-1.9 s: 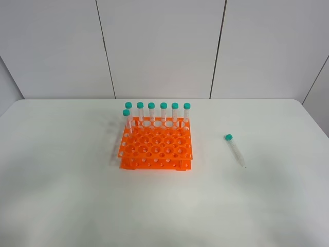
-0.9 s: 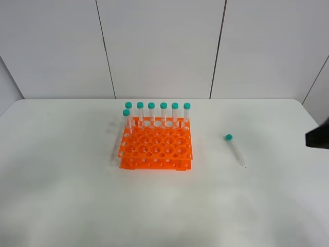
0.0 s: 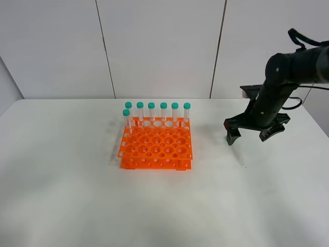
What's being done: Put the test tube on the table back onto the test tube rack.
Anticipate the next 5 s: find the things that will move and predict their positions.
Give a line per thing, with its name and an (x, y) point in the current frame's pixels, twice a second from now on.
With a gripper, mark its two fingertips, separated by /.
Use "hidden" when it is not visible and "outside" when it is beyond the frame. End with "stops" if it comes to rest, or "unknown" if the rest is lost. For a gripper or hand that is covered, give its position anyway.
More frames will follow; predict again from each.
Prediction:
clear test tube with teal cap: (235, 150) (235, 150) (235, 150) (237, 150) (238, 142) (208, 122) (181, 119) (168, 131) (167, 124) (158, 126) (156, 125)
left gripper: outside outside outside outside outside outside outside outside outside (65, 98)/(51, 103) (96, 81)/(81, 99)
right gripper: (230, 145)/(263, 141) (227, 158)/(257, 153) (227, 161)/(254, 157) (237, 159)/(245, 157) (240, 151)/(246, 150) (209, 133)/(215, 132) (186, 131)/(192, 129) (179, 142)/(185, 138) (175, 136)/(180, 132) (166, 139)/(171, 134) (163, 137)/(168, 133)

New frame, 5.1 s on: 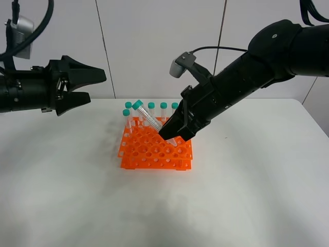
left gripper: (105, 76)/(90, 98) (140, 93)/(120, 110) (148, 95)/(132, 109) (150, 97)/(140, 107) (149, 99)/(142, 106) stops
right gripper: (162, 136)/(168, 132) (162, 136)/(167, 132) (162, 136)/(167, 132) (162, 135)/(167, 131) (162, 135)/(168, 130) (175, 133)/(189, 126) (215, 125)/(242, 120) (255, 118)/(295, 113) (275, 132)/(323, 131) (304, 204)/(328, 204) outside

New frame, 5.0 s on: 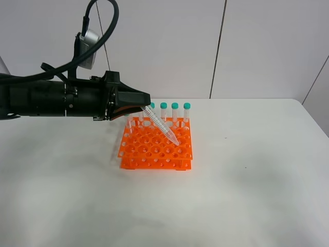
clear test tube with teal cap: (158, 122) (154, 116) (136, 107) (108, 97) (129, 100) (139, 104) (143, 109) (138, 105) (140, 109) (140, 112) (140, 114)
left gripper: (150, 100)/(144, 106) (146, 93)/(140, 99) (130, 85)/(124, 91) (109, 80)/(101, 83) (133, 84)/(124, 85) (145, 90)/(136, 90) (148, 95)/(139, 96) (142, 89)/(133, 90) (144, 94)/(135, 95) (144, 97)/(136, 98) (144, 100)/(135, 101)

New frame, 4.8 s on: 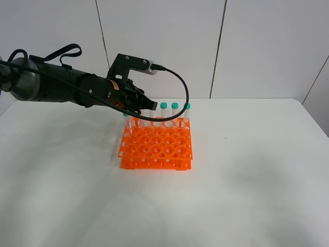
clear test tube with teal cap: (140, 113) (140, 114) (140, 117) (140, 121) (140, 123) (140, 125) stops
left gripper: (144, 99)/(136, 100) (144, 100)/(135, 101) (144, 103)/(135, 104) (144, 107)/(135, 108) (144, 109)/(135, 110) (143, 112)/(135, 113) (144, 113)/(135, 114) (145, 107)/(130, 108) (147, 98)/(123, 99) (134, 88)/(105, 91) (88, 124)/(53, 125)

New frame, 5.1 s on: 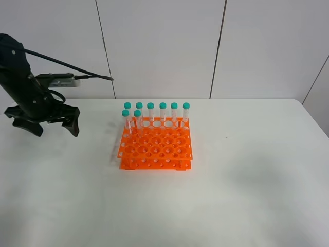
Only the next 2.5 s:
left gripper: (76, 136)/(40, 136) (48, 149)/(5, 152) (3, 182)/(0, 184) outside outside outside

